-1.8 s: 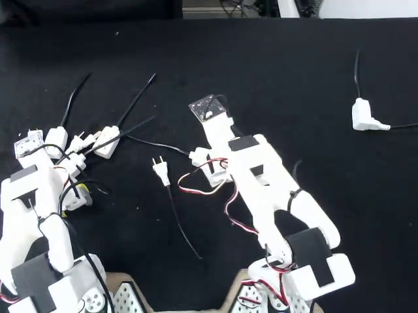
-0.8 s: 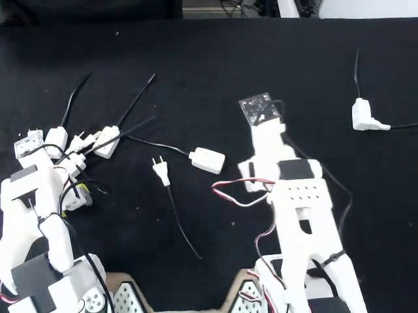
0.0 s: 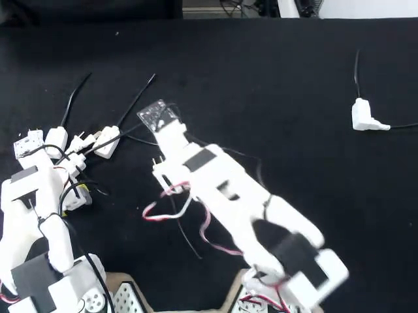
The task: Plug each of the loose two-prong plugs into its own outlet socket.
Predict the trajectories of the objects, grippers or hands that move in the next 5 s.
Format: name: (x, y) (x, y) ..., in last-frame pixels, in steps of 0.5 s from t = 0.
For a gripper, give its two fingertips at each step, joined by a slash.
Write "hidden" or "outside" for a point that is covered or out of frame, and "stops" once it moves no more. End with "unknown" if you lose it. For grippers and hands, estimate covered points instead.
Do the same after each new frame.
white two-prong plug with black cord: (161, 171) hidden hidden hidden hidden hidden (276, 167) (275, 166) (274, 167) (268, 169) (264, 170)
right gripper: (165, 167)/(179, 158) (158, 175)/(169, 169) (159, 171)/(167, 166) (186, 157)/(195, 153) (212, 143)/(222, 139) (238, 142)/(248, 138) (262, 160)/(272, 155) (272, 167)/(282, 162) (270, 169)/(280, 164) (264, 170)/(274, 166) (261, 171)/(271, 167)

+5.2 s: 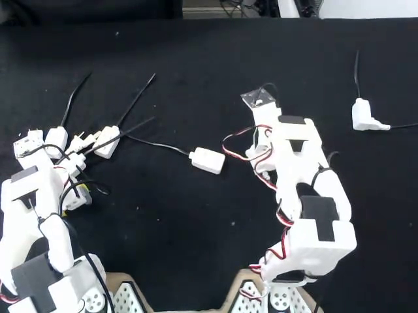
white two-prong plug with black cord: (263, 170) hidden hidden hidden hidden (135, 183) (133, 184) stops
left gripper: (84, 185)/(71, 189) (89, 180)/(75, 182) (95, 176)/(79, 175) (106, 171)/(87, 170) (126, 167)/(99, 169) (136, 165)/(105, 170) (131, 166)/(102, 171) (132, 162)/(103, 169) (133, 162)/(104, 169) (133, 164)/(104, 170) (133, 166)/(104, 171)
right gripper: (260, 171)/(270, 167) (214, 174)/(223, 169) (169, 177)/(175, 171) (140, 179)/(146, 173) (138, 181)/(144, 175) (136, 183)/(142, 177) (134, 183)/(140, 178) (135, 186)/(141, 179) (136, 188)/(141, 181) stops

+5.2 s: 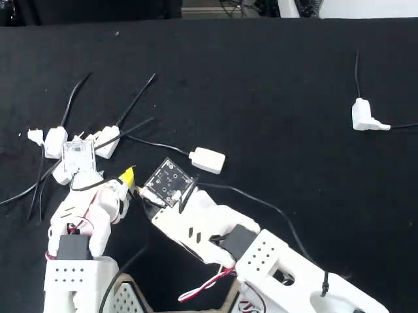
white outlet socket with black cord: (208, 160) (208, 160) (208, 160) (208, 160) (208, 160) (208, 160) (208, 160) (208, 160) (208, 161) (207, 170) (206, 178)
left gripper: (133, 166)/(104, 171) (138, 164)/(108, 169) (137, 163)/(107, 168) (136, 166)/(106, 171) (136, 165)/(105, 170) (138, 142)/(124, 138) (147, 136)/(135, 133) (156, 130)/(146, 128) (163, 128)/(155, 125) (161, 136)/(155, 132) (160, 145)/(154, 139)
right gripper: (137, 190)/(142, 183) (139, 190)/(146, 181) (138, 190)/(155, 175) (152, 175)/(170, 162) (186, 161)/(204, 152) (195, 160)/(212, 153) (198, 160)/(215, 154) (202, 161)/(218, 155) (205, 161)/(221, 155) (206, 162)/(221, 156) (208, 163)/(222, 158)

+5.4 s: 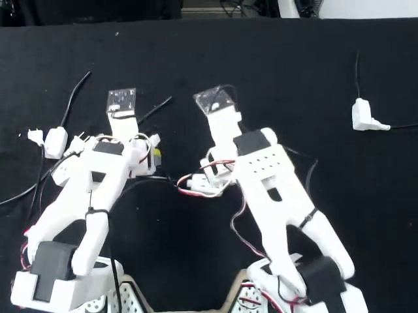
white outlet socket with black cord: (205, 185) (205, 186) (205, 187) (204, 187) (203, 182) (201, 172) stops
left gripper: (159, 152)/(153, 145) (159, 158)/(154, 150) (159, 163)/(154, 155) (159, 168)/(155, 160) (159, 170)/(155, 161) (156, 168)/(151, 158) (143, 180)/(138, 173) (135, 187)/(130, 183) stops
right gripper: (209, 164)/(222, 158) (212, 169)/(225, 163) (216, 174)/(228, 167) (216, 180)/(228, 172) (208, 180)/(219, 173) (210, 168)/(220, 162) (211, 166)/(221, 161) (206, 165)/(216, 161) (206, 165)/(216, 161) (212, 162)/(221, 158) (211, 163)/(221, 159)

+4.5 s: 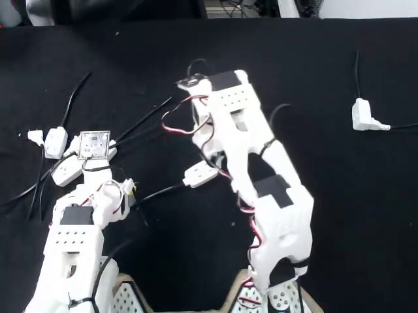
left gripper: (135, 187)/(130, 183) (135, 187)/(130, 183) (135, 187)/(130, 183) (135, 187)/(130, 183) (135, 187)/(130, 183) (135, 187)/(130, 183) (135, 187)/(130, 183) (135, 187)/(130, 183) (133, 186)/(128, 182) (130, 185)/(125, 181) (127, 185)/(122, 180)
right gripper: (212, 162)/(221, 158) (211, 163)/(221, 159) (210, 163)/(220, 159) (209, 162)/(219, 158) (212, 162)/(221, 158) (213, 162)/(223, 158) (210, 163)/(221, 159) (208, 165)/(219, 160) (204, 165)/(216, 159) (200, 165)/(214, 158) (196, 164)/(212, 157)

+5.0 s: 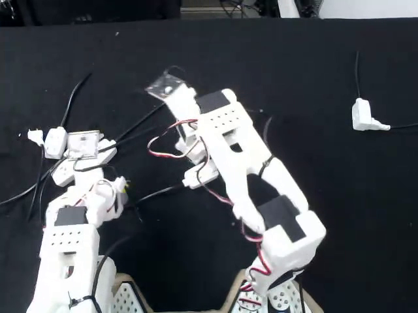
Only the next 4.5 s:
white outlet socket with black cord: (201, 175) (196, 175) (199, 170) (257, 136) (316, 112) (333, 112) (336, 116) stops
left gripper: (127, 185)/(122, 180) (106, 185)/(100, 177) (98, 184)/(92, 176) (98, 184)/(93, 175) (98, 184)/(93, 175) (98, 182)/(92, 175) (97, 180)/(92, 174) stops
right gripper: (196, 164)/(212, 157) (194, 178)/(199, 163) (194, 183)/(198, 162) (250, 147)/(264, 137) (309, 119)/(328, 119) (327, 112)/(348, 112) (332, 103)/(356, 104) (293, 93)/(317, 93) (232, 104)/(253, 100) (191, 154)/(208, 146)

